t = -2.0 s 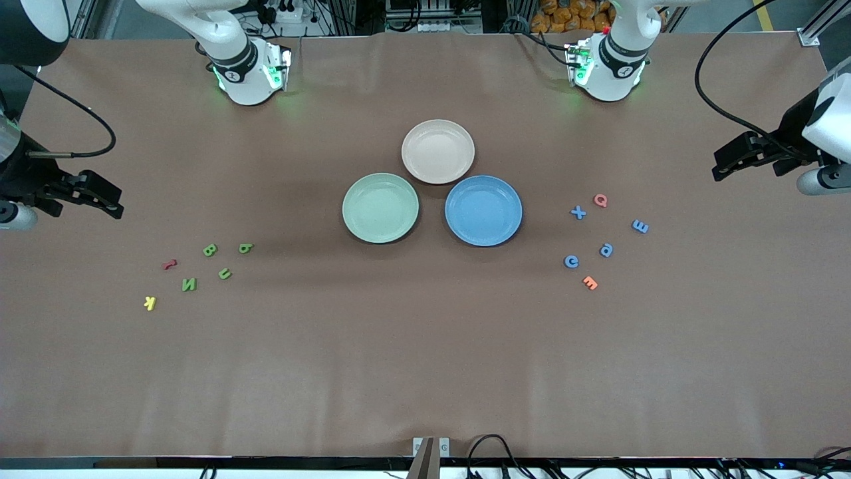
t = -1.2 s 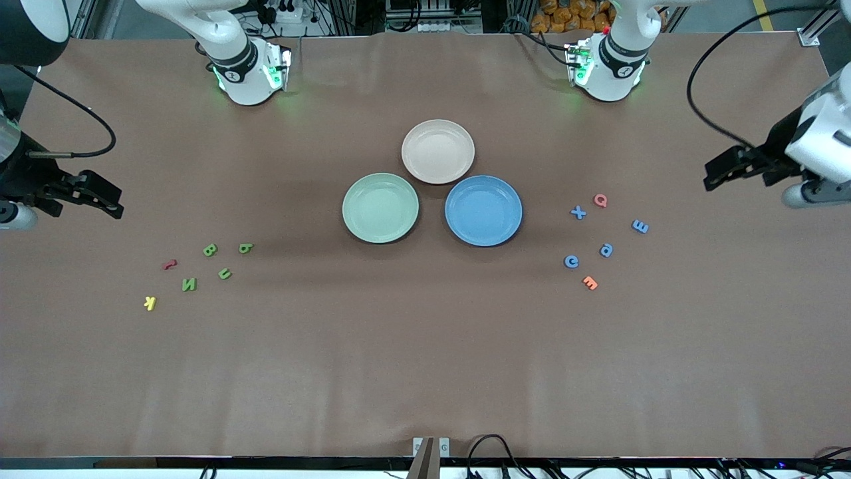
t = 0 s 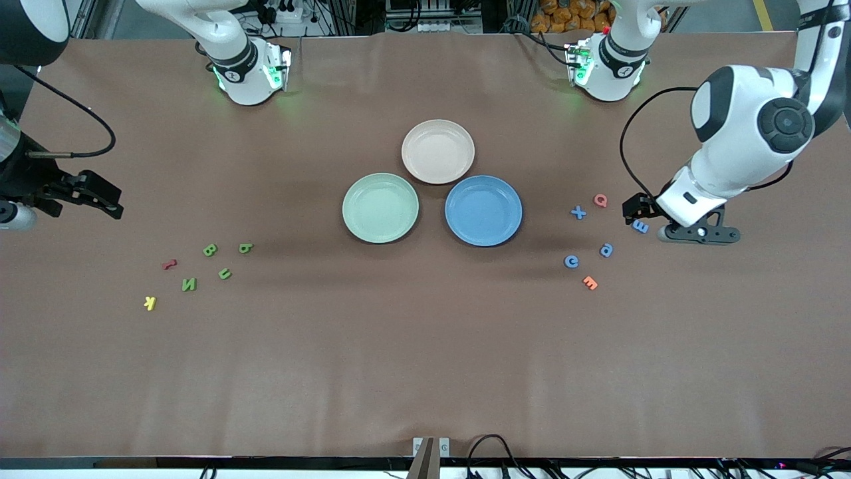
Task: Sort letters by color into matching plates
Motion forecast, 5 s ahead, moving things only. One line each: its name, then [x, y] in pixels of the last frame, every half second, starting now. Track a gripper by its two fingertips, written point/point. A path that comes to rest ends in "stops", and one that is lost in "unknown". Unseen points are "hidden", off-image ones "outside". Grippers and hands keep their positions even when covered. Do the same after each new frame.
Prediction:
robot's left gripper: [629, 222]/[670, 224] [616, 214]/[654, 227] [620, 213]/[654, 231] [611, 225]/[644, 244] [602, 230]/[633, 248] [595, 241]/[625, 259] [593, 243]/[623, 261] [603, 250]/[619, 257] [606, 252]/[616, 256] [589, 255]/[599, 258] [558, 251]/[568, 253]
robot's right gripper: [63, 212]/[119, 214] [61, 212]/[117, 214] [59, 205]/[114, 207] [41, 201]/[98, 204] [47, 198]/[104, 201] [49, 198]/[106, 201] [56, 215]/[112, 218] [106, 263]/[152, 266] [151, 265]/[188, 275] [185, 268]/[215, 281] [200, 266]/[228, 278]

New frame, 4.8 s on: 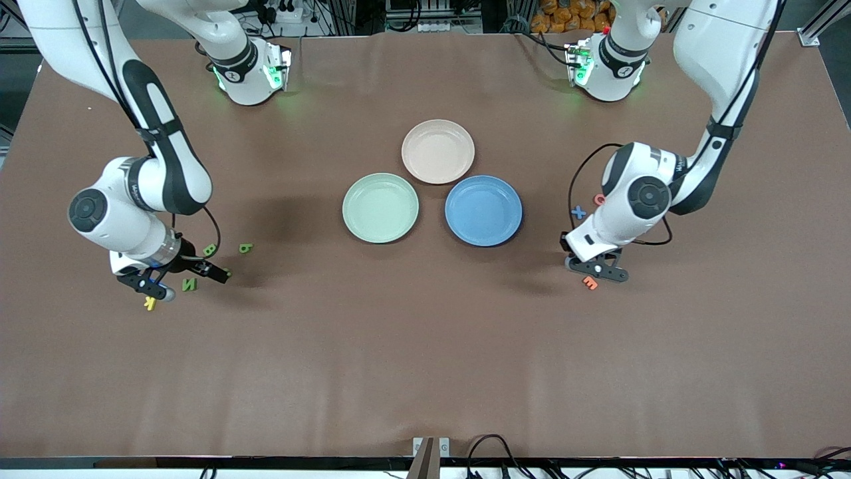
robot's left gripper: [572, 255]/[582, 257] [530, 242]/[540, 243] [485, 227]/[495, 228] [472, 224]/[495, 226] [489, 232]/[523, 236] [527, 254]/[562, 254] [554, 265]/[590, 262] [550, 261]/[584, 259] [555, 261]/[590, 260] stops
robot's right gripper: [195, 267]/[224, 279] [204, 266]/[231, 278] [207, 267]/[234, 280] [212, 269]/[238, 280] [217, 270]/[237, 279] [224, 274]/[234, 278] [224, 274]/[233, 278] [226, 273]/[235, 276] [261, 264]/[270, 267] [324, 237]/[334, 240] [361, 212]/[370, 214]

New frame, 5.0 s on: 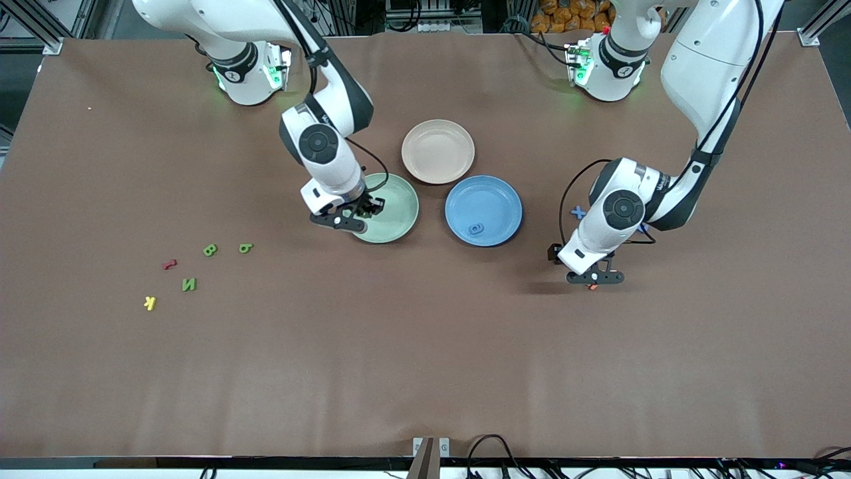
robot's left gripper: [557, 261]/[588, 261] [568, 264]/[581, 264] [568, 264]/[581, 264] [555, 263]/[568, 263] [536, 251]/[549, 251] [508, 234]/[521, 233] [474, 206]/[486, 205] [461, 197]/[480, 196] [460, 199]/[494, 196] [481, 212]/[515, 209] [522, 224]/[557, 219]
robot's right gripper: [361, 212]/[370, 214] [358, 209]/[380, 213] [330, 223]/[363, 231] [276, 248]/[309, 256] [224, 253]/[257, 261] [211, 249]/[243, 258] [216, 244]/[248, 251] [225, 244]/[257, 251] [231, 245]/[262, 251] stops

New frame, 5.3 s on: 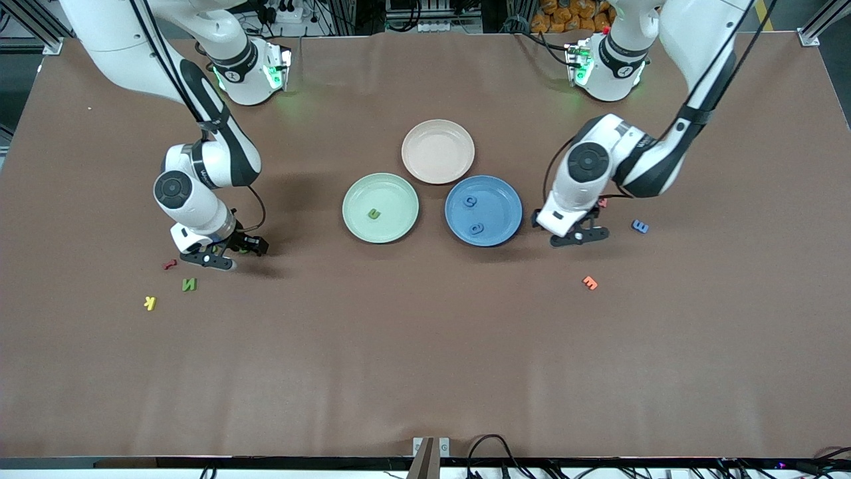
robot's left gripper: [543, 227]/[578, 221] [560, 228]/[595, 227] [559, 213]/[593, 221] [563, 204]/[593, 220] [576, 206]/[605, 224] [572, 205]/[600, 224] [566, 206]/[593, 225] [569, 211]/[589, 223] [573, 215]/[584, 221] [572, 218]/[583, 224] [558, 227]/[571, 232]
robot's right gripper: [236, 248]/[259, 253] [235, 248]/[257, 253] [233, 248]/[252, 252] [235, 248]/[251, 252] [237, 249]/[250, 252] [240, 249]/[249, 251] [240, 250]/[249, 252] [245, 250]/[255, 251] [295, 235]/[305, 237] [342, 212]/[352, 214] [370, 197]/[381, 199]

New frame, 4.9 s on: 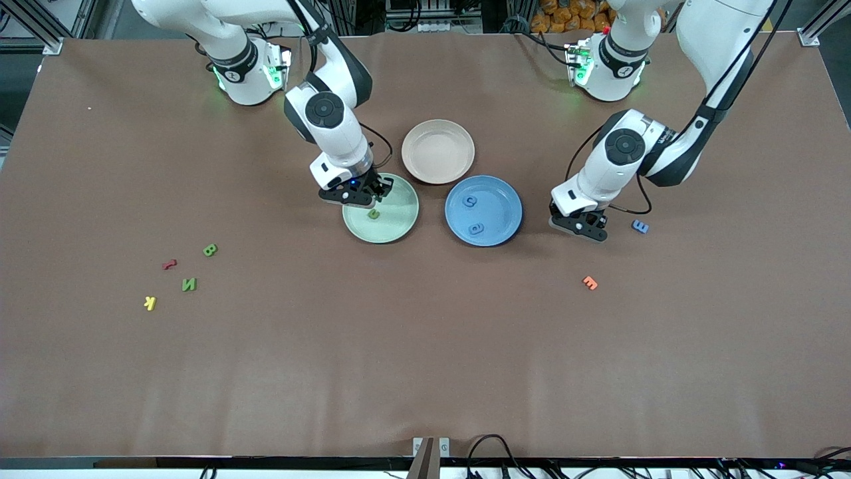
robot's left gripper: [561, 226]/[573, 231] [543, 229]/[556, 233] [522, 225]/[536, 227] [496, 212]/[509, 213] [483, 207]/[496, 208] [474, 206]/[498, 208] [487, 220]/[522, 219] [525, 234]/[560, 227] [564, 240]/[598, 231] [601, 244]/[632, 232] [640, 249]/[665, 229]
robot's right gripper: [369, 197]/[379, 199] [361, 197]/[387, 201] [318, 223]/[351, 225] [230, 238]/[266, 239] [179, 232]/[214, 235] [168, 221]/[201, 226] [167, 217]/[199, 223] [164, 217]/[196, 224] [178, 225]/[208, 232] [189, 234]/[219, 242] [193, 236]/[222, 244]

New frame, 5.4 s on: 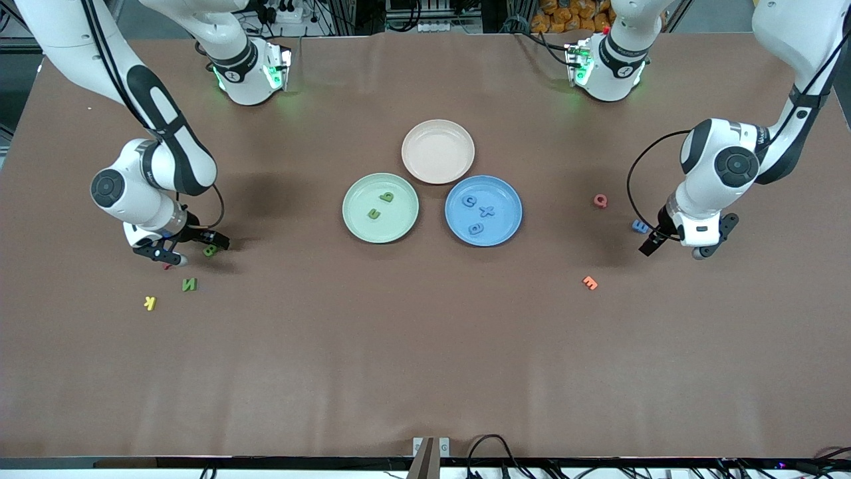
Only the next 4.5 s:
blue letter E: [640, 226] [640, 226] [640, 226] [640, 226] [640, 226] [639, 227] [637, 230] [633, 230] [614, 230] [582, 227]
robot's left gripper: [645, 251]/[664, 227] [633, 255]/[651, 231] [631, 254]/[648, 230] [632, 247]/[649, 223] [631, 242]/[648, 217] [634, 239]/[642, 227] [636, 237]/[641, 230] [632, 237]/[637, 231] [614, 239]/[620, 233] [585, 236]/[592, 230]
robot's right gripper: [197, 238]/[226, 246] [200, 239]/[228, 247] [200, 242]/[227, 250] [200, 245]/[226, 252] [203, 248]/[223, 254] [207, 251]/[219, 254] stops

